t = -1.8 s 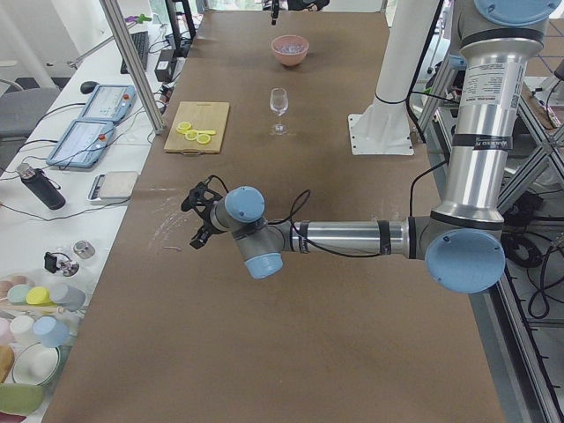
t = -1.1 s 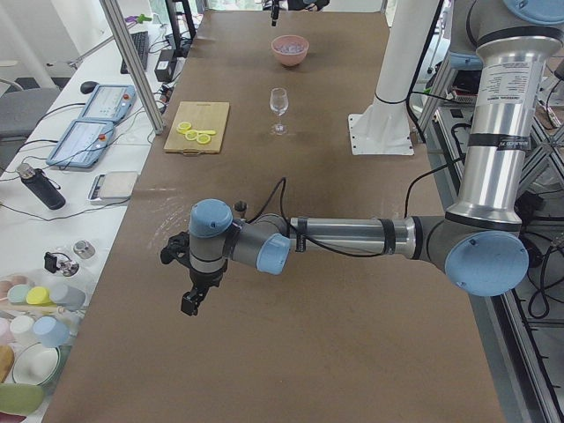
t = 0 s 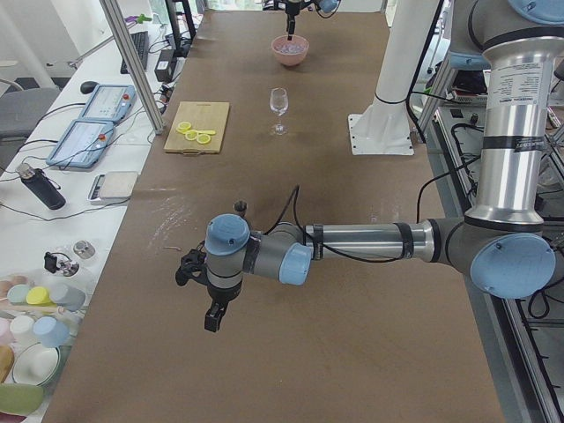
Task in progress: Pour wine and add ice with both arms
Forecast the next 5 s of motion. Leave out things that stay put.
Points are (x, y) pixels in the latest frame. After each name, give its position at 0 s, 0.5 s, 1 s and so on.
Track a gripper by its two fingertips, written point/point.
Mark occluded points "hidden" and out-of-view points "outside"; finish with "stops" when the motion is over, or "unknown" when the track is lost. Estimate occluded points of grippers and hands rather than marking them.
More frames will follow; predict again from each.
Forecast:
clear ice cube: hidden hidden hidden (292, 49) (292, 49) (292, 49) (292, 49) (283, 53) (273, 58) (269, 65) (273, 75)
robot's right gripper: (290, 41)/(289, 33) (293, 50)/(291, 41) (290, 52)/(289, 44) (291, 52)/(290, 45) (291, 52)/(290, 45) (291, 52)/(290, 48) (291, 51)/(290, 48) (281, 50)/(280, 48) (267, 55)/(267, 52) (269, 67)/(269, 65) (278, 78)/(278, 75)

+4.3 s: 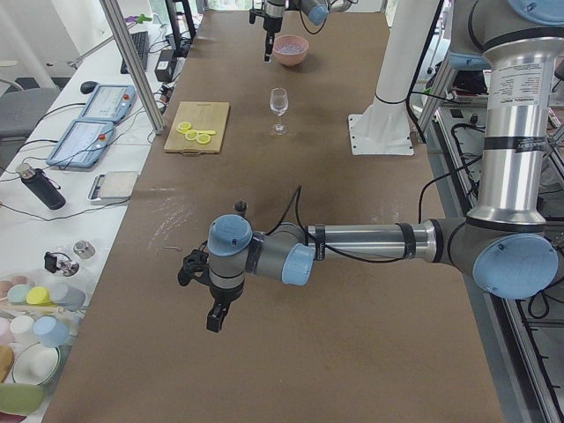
clear ice cube: (267, 61) (271, 70) (275, 80) (279, 88) (279, 89) (278, 90) (277, 94) (278, 104) stops
robot's left gripper: (218, 327)/(232, 297) (220, 322)/(234, 292) (222, 319)/(235, 288) (222, 319)/(235, 289) (226, 321)/(238, 291) (227, 322)/(239, 291) (227, 322)/(240, 291) (227, 322)/(239, 291) (229, 317)/(238, 286) (236, 313)/(245, 282) (240, 313)/(249, 283)
robot's right gripper: (267, 62)/(266, 59) (275, 73)/(275, 70) (277, 84)/(278, 81) (279, 89)/(280, 86) (279, 90)/(280, 87) (278, 90)/(279, 87) (276, 91)/(278, 82) (276, 90)/(278, 79) (273, 87)/(275, 76) (262, 69)/(264, 59) (257, 41)/(258, 32)

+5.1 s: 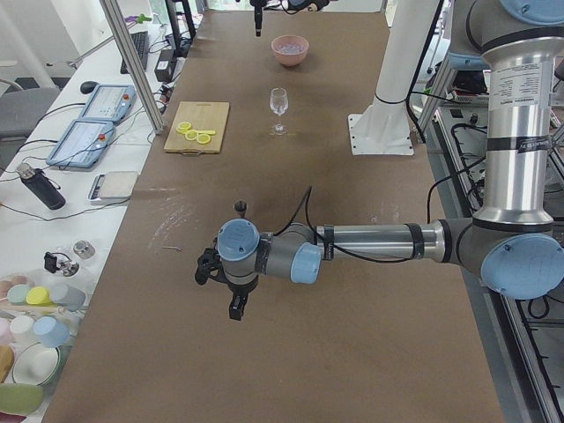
robot's right gripper: (259, 37)/(258, 27) (273, 20)/(270, 10) (289, 13)/(286, 3) (291, 13)/(288, 3) (290, 13)/(288, 3) (289, 14)/(287, 4) (289, 9)/outside (290, 11)/(288, 0) (293, 14)/(292, 6) stops

